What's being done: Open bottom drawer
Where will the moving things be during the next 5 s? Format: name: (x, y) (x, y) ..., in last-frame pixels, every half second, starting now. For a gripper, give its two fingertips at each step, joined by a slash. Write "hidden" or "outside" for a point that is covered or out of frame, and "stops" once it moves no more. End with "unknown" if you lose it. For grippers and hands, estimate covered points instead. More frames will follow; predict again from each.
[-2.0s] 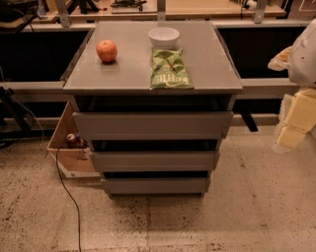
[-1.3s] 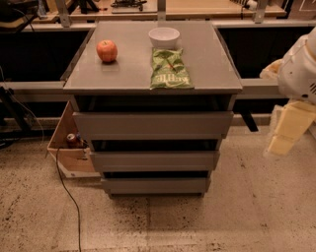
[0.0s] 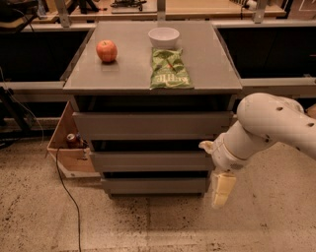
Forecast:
robot gripper: (199, 145)/(216, 207) (198, 146)/(212, 206) (195, 151)/(206, 206) (191, 157)/(201, 207) (186, 162)/(197, 209) (187, 168)/(196, 213) (188, 173)/(194, 218) (186, 178)/(191, 221) (185, 179)/(190, 221) (185, 179)/(188, 221) (184, 176)/(186, 217)

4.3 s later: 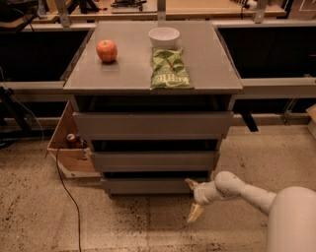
gray bottom drawer: (156, 183) (156, 183) (156, 183) (156, 183) (156, 183) (156, 183) (156, 185) (156, 187) (156, 188) (156, 189) (156, 191)
robot gripper: (185, 180)/(189, 222) (184, 177)/(187, 218) (183, 174)/(184, 214) (182, 173)/(182, 211) (182, 174)/(181, 208) (181, 175)/(180, 205) (182, 179)/(178, 199) (181, 182)/(180, 207) (180, 183)/(180, 220) (179, 186)/(178, 216) (178, 190)/(175, 210)

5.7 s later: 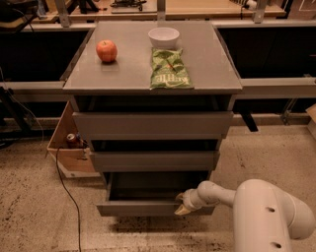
gray bottom drawer: (156, 195) (156, 198) (156, 200) (156, 201) (156, 201) stops
robot gripper: (176, 198)/(175, 213) (173, 201)/(177, 228) (170, 203)/(179, 244) (169, 207)/(176, 241) (168, 212)/(173, 238) (170, 212)/(175, 237) (174, 200)/(183, 240) (175, 192)/(183, 232) (174, 193)/(179, 223) (172, 200)/(174, 214) (171, 204)/(172, 206)

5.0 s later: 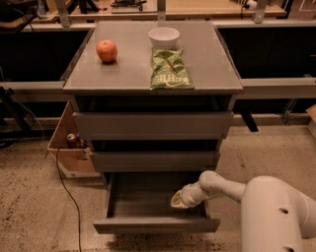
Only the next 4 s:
gray bottom drawer: (157, 204) (157, 204) (157, 204) (157, 205) (157, 208) (157, 209) (157, 211) stops
robot gripper: (171, 204)/(172, 206) (169, 206)/(170, 208) (169, 211)/(170, 213) (169, 216)/(170, 218) (170, 222)/(171, 224) (171, 225)/(172, 227) (172, 228)/(173, 230) (173, 226)/(175, 228) (175, 224)/(176, 226)

